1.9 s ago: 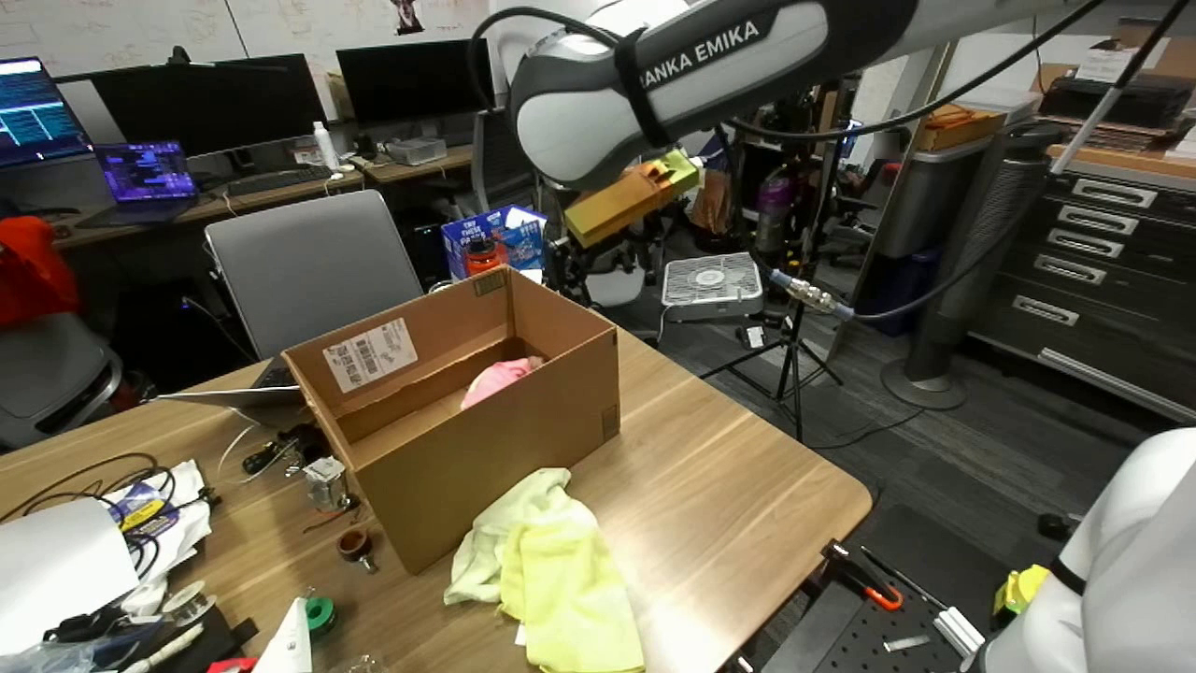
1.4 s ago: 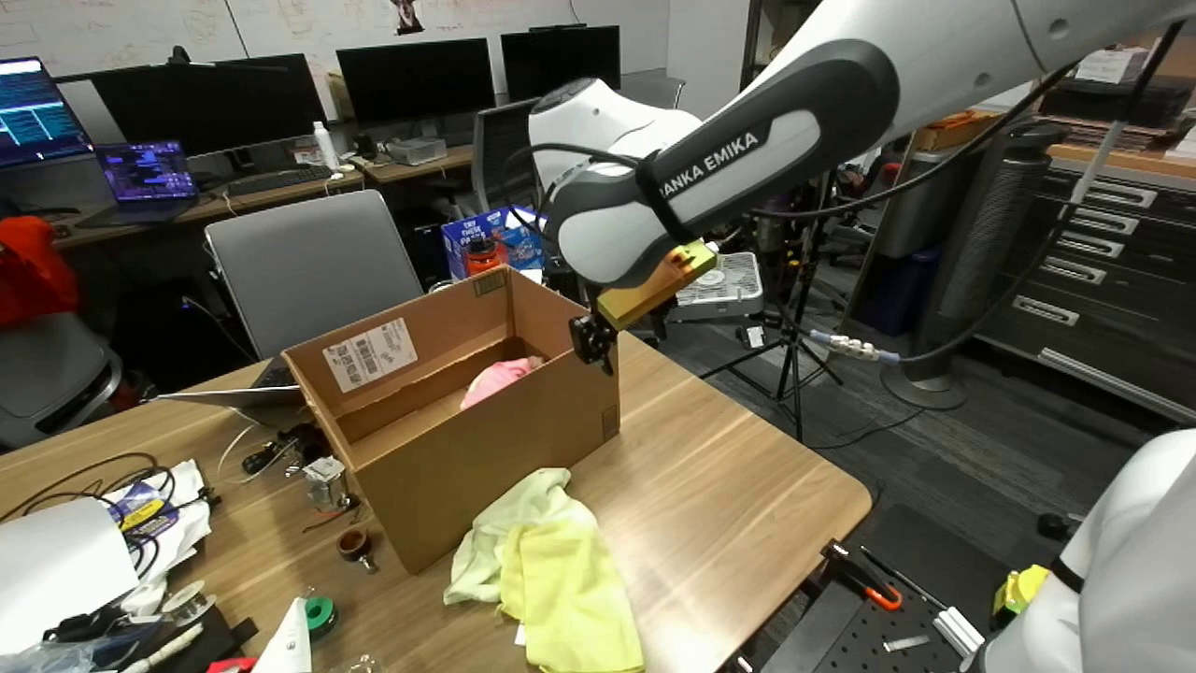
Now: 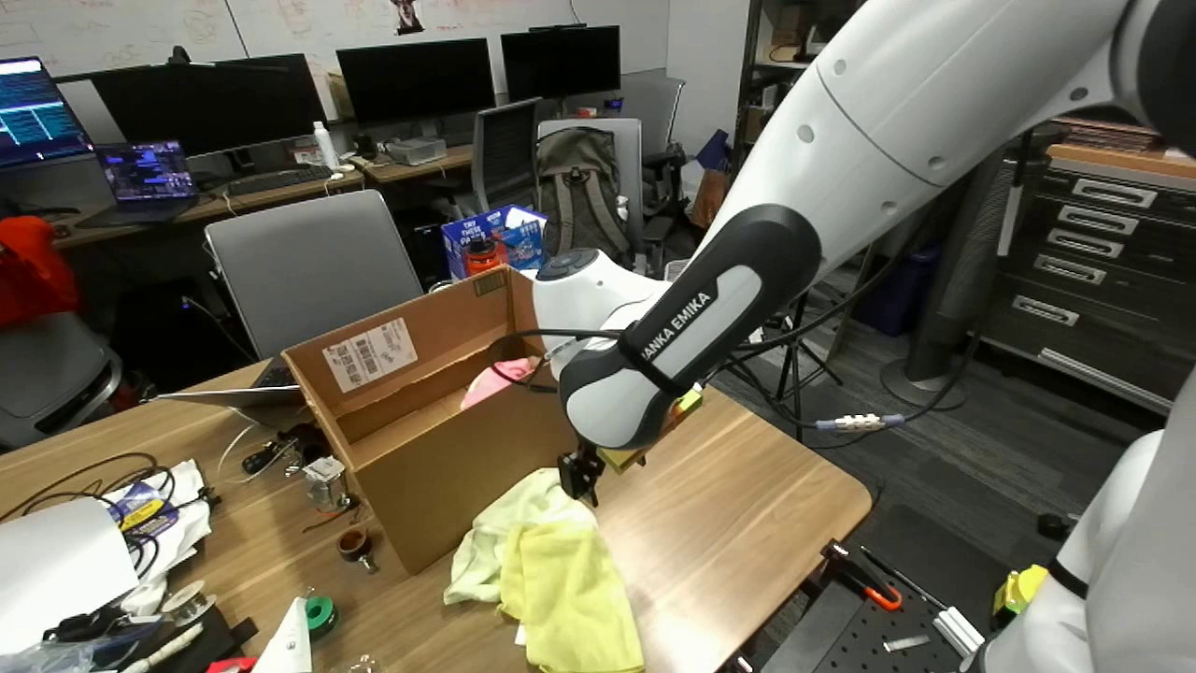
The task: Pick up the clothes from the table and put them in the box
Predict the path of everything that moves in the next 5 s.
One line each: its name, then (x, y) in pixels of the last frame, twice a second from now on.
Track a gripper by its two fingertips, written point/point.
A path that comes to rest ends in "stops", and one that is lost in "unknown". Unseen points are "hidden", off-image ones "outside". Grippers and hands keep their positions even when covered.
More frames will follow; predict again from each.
gripper: (638, 461)/(595, 499) (630, 493)/(591, 533) (613, 507)/(577, 549) (597, 514)/(563, 556) (600, 524)/(567, 567) (601, 533)/(568, 576) (600, 545)/(568, 589) stops

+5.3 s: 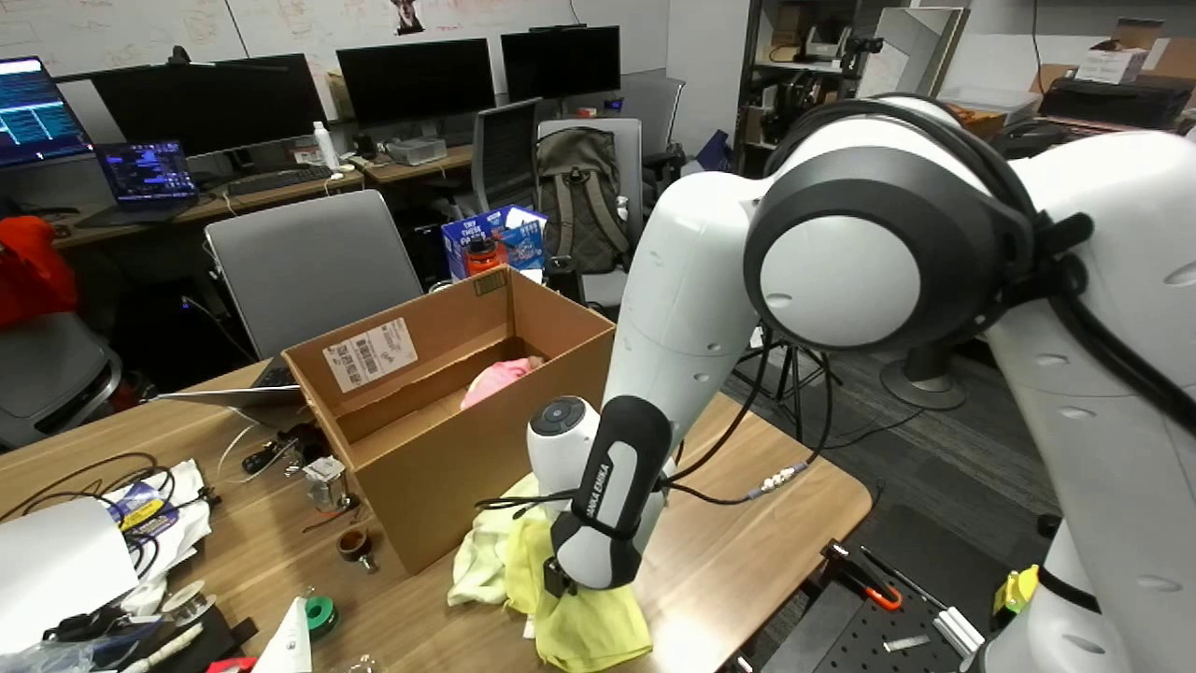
yellow cloth: (577, 593) (583, 577) (586, 563) (583, 514) (573, 452) (560, 398) (547, 345) (532, 305) (516, 273) (520, 293) hidden
gripper: (604, 548)/(573, 590) (599, 552)/(584, 573) (596, 551)/(593, 556) (593, 503)/(589, 506) (586, 407)/(581, 410) (581, 346)/(576, 349) (568, 300)/(563, 302) (542, 236)/(537, 238) (535, 232)/(530, 234) (537, 239)/(527, 244) (557, 228)/(518, 247)

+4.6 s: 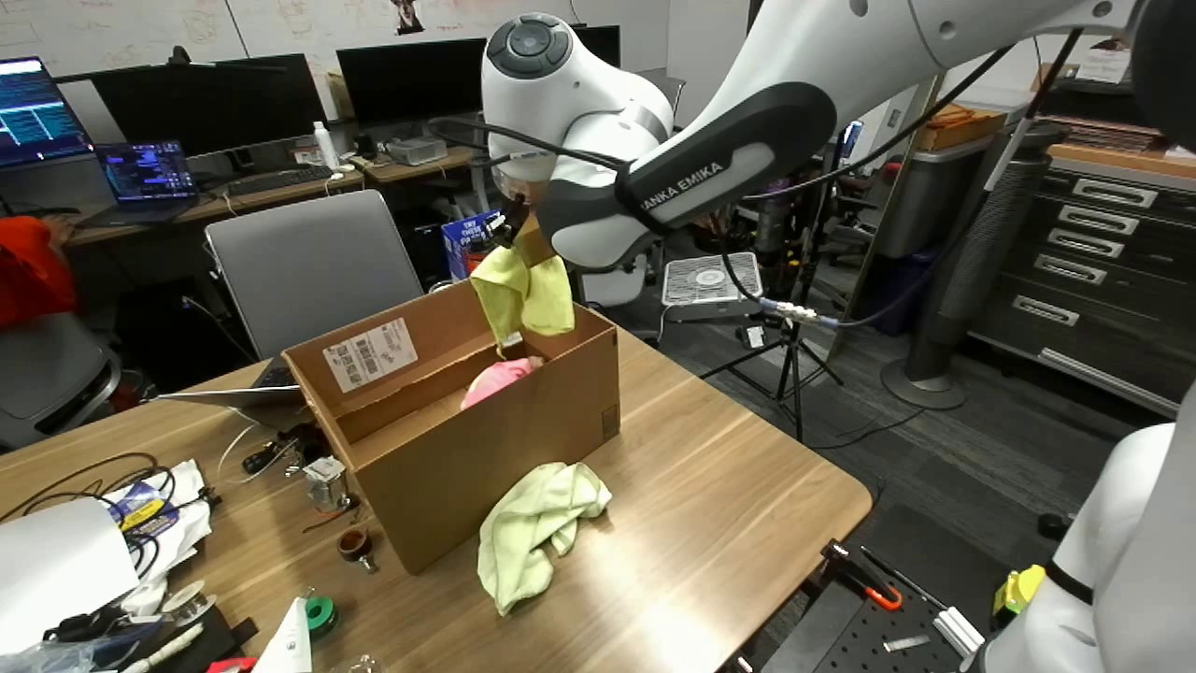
gripper: (540, 238)/(524, 246) (562, 225)/(518, 248) (581, 257)/(533, 283) (597, 319)/(551, 349) (618, 345)/(574, 380) (638, 381)/(596, 418) (639, 417)/(600, 457) (628, 437)/(591, 480) (613, 464)/(578, 510) (603, 486)/(566, 534) (601, 505)/(565, 554)

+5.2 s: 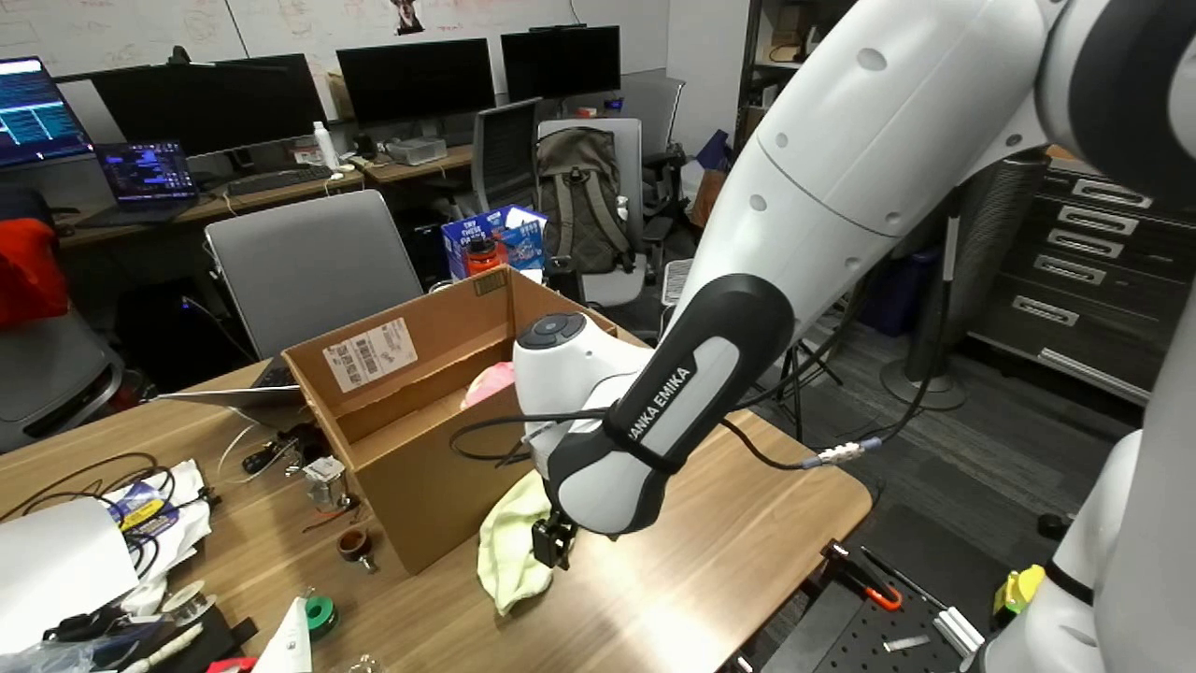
gripper: (599, 514)/(564, 563) (595, 522)/(560, 571) (591, 519)/(554, 565) (594, 522)/(557, 567) (595, 530)/(558, 574) (587, 521)/(548, 562) (588, 516)/(548, 554) (592, 512)/(551, 548) (585, 495)/(545, 528) (589, 487)/(550, 519) (593, 486)/(555, 517)

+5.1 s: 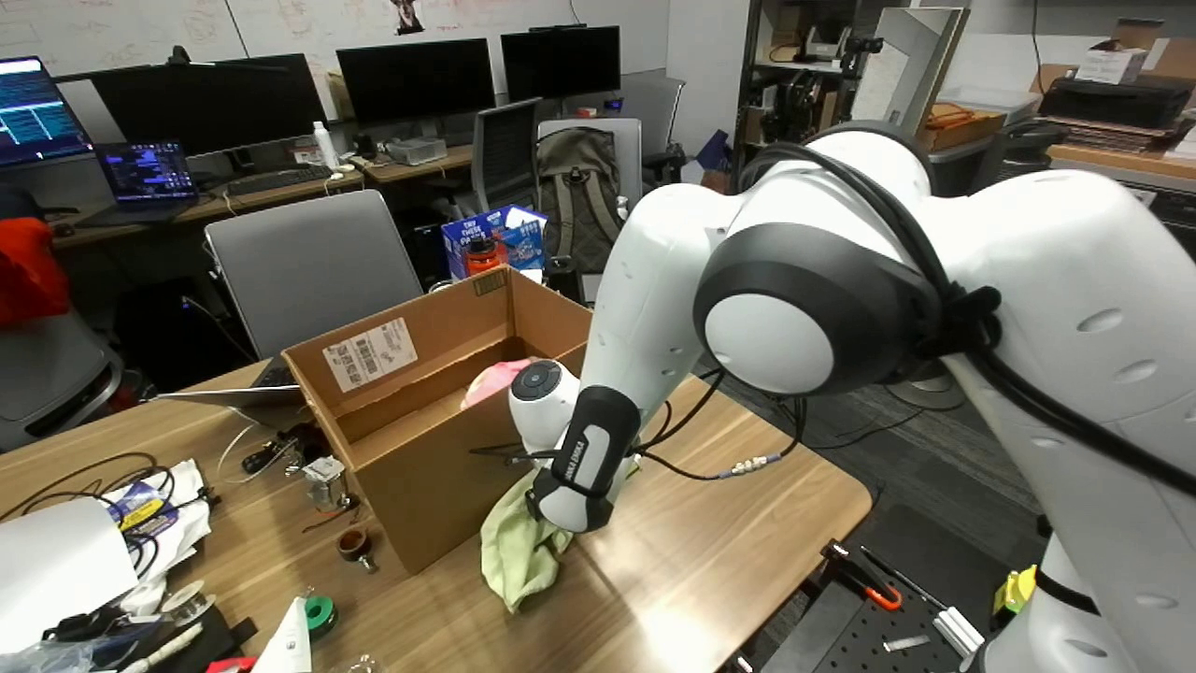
pale green cloth: (533, 529) (548, 524) (564, 516) (574, 484) (579, 447) (560, 400) (540, 353) (497, 303) (477, 280) (484, 282) hidden
gripper: (592, 485)/(555, 516) (585, 488)/(562, 506) (582, 482)/(577, 485) (585, 437)/(580, 440) (583, 373)/(578, 376) (568, 304)/(562, 307) (546, 263)/(540, 265) (509, 213)/(502, 216) (490, 189)/(483, 192) (502, 201)/(490, 207) (525, 200)/(485, 222)

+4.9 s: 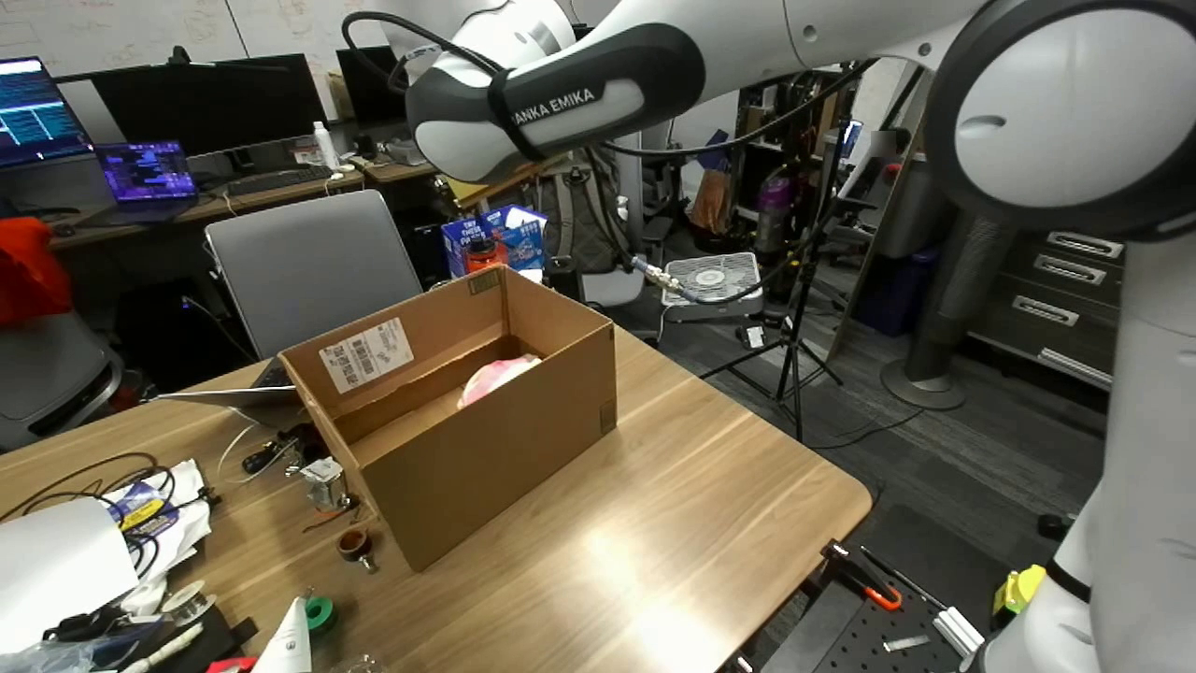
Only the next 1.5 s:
gripper: (521, 199)/(484, 219) (548, 212)/(499, 241) (594, 219)/(544, 249) (658, 225)/(606, 256)

